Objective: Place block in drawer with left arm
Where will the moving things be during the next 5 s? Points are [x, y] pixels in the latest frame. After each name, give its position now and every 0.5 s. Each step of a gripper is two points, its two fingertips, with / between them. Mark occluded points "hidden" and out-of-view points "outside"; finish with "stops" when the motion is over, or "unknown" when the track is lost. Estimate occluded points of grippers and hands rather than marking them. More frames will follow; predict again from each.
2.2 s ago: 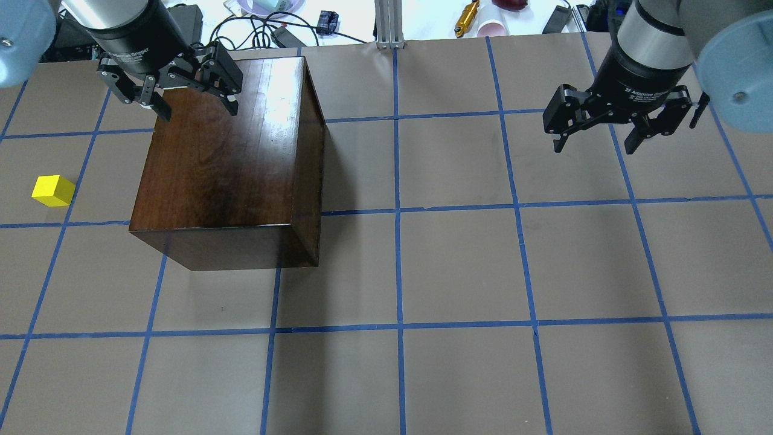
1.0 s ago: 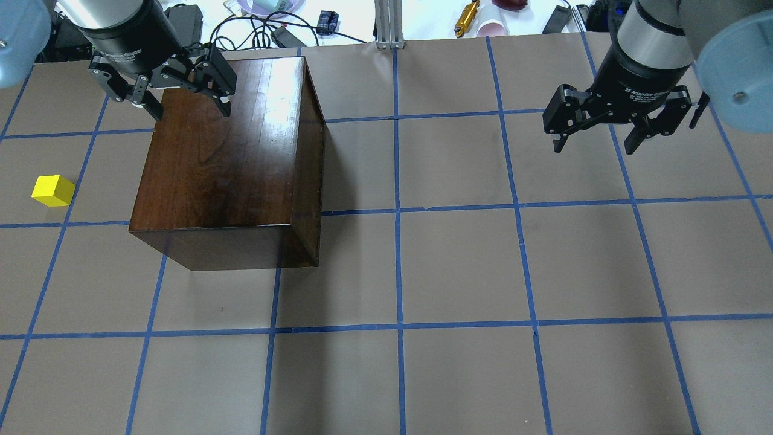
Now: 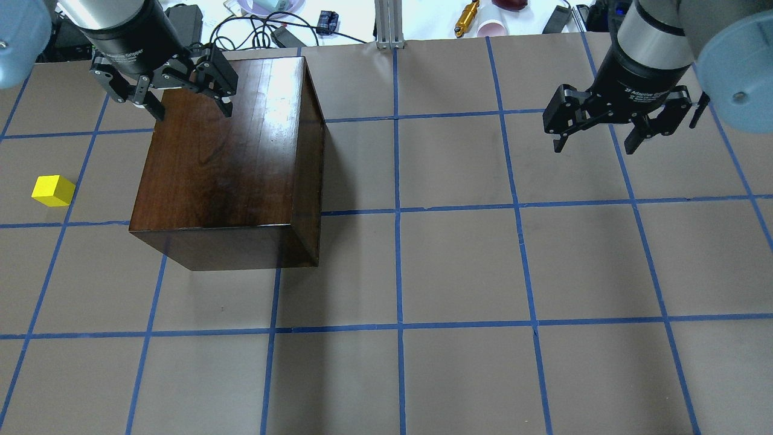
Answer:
robot's left gripper: [167, 115]/[229, 111] [167, 115]/[229, 111] [139, 114]/[200, 109] [88, 122]/[145, 118] [55, 135]/[104, 135] [51, 149]/[92, 142] [76, 153]/[109, 142] [104, 162]/[132, 149] [119, 170]/[145, 156] [129, 169]/[153, 155] [137, 169]/[161, 155]

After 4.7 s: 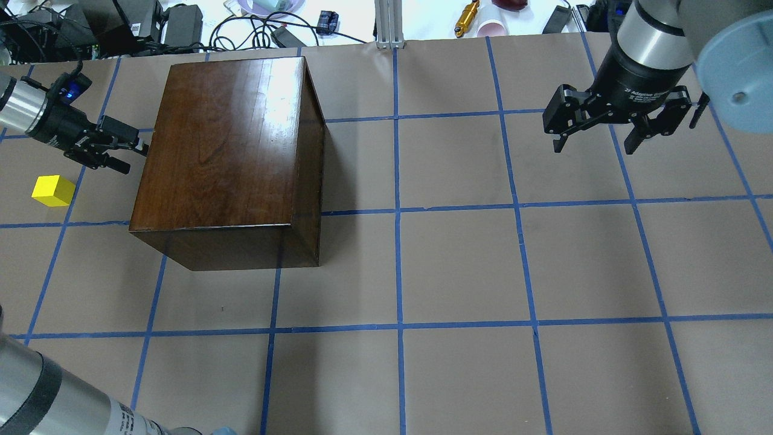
wooden drawer with metal handle: [217, 160] [217, 160] [216, 160] [213, 160] [207, 160] [200, 160] [192, 161] [184, 161] [175, 162] [166, 162] [157, 163]
robot's left gripper: [132, 169]/[155, 155] [139, 169]/[163, 155] [141, 169]/[164, 156] [141, 169]/[160, 159] [135, 168]/[154, 159] [123, 166]/[143, 159] [114, 167]/[135, 160] [104, 169]/[127, 163] [94, 171]/[117, 165] [83, 174]/[107, 168] [74, 175]/[99, 170]

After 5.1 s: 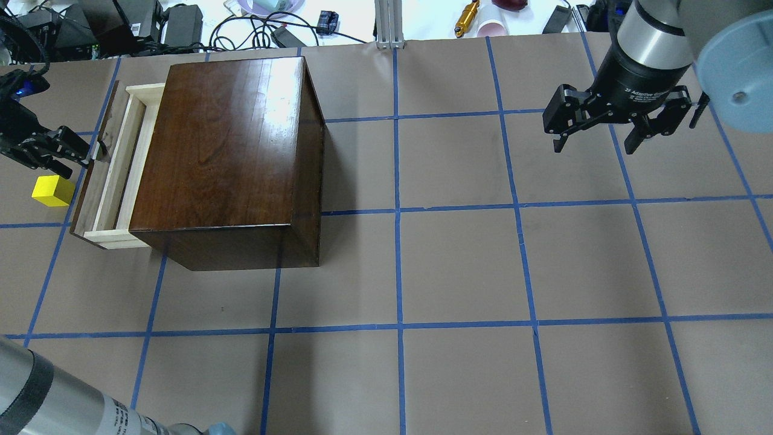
robot's left gripper: [72, 175]/[98, 170] [63, 175]/[90, 171] [52, 175]/[81, 172] [34, 169]/[63, 166] [18, 165]/[50, 164] [17, 170]/[50, 171] [21, 178]/[52, 180] [30, 185]/[60, 185] [36, 187]/[66, 188] [40, 189]/[69, 190] [44, 191]/[69, 191]

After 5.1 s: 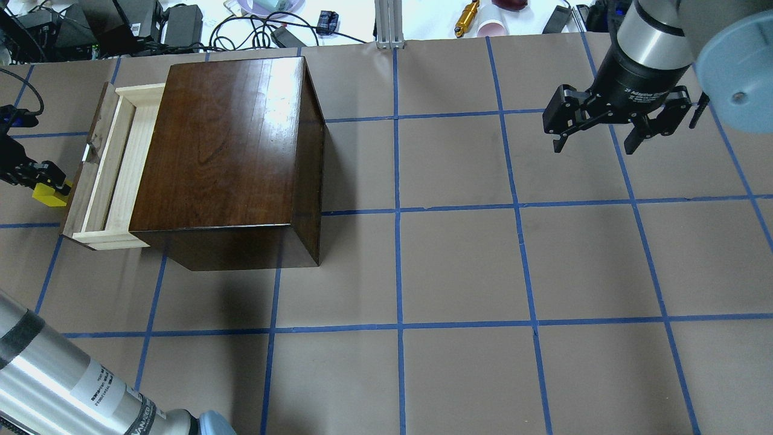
yellow block: [53, 191] [45, 188] [32, 181] [30, 171] [38, 157] [45, 144] [75, 135] [101, 139] [113, 147] [123, 154] [125, 157]
robot's left gripper: [45, 191]/[68, 192] [45, 191]/[65, 192] [32, 184]/[53, 185] [5, 171]/[28, 172] outside/[7, 164] [14, 147]/[42, 144] [66, 135]/[95, 131] [91, 143]/[119, 138] [106, 153]/[133, 148] [117, 158]/[142, 153] [116, 159]/[144, 154]

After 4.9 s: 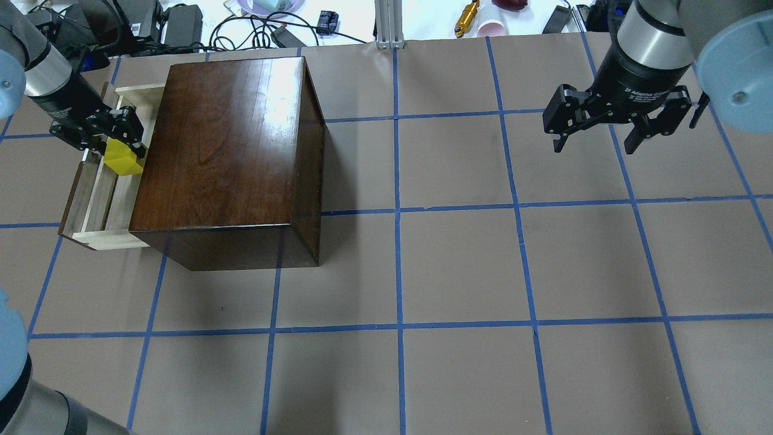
robot's left gripper: [117, 159]/[144, 154] [104, 156]/[148, 149] [94, 148]/[141, 141] [68, 126]/[121, 118] [38, 118]/[99, 111] [57, 118]/[120, 112] [130, 123]/[194, 115] [173, 142]/[235, 137] [178, 138]/[240, 133] stops

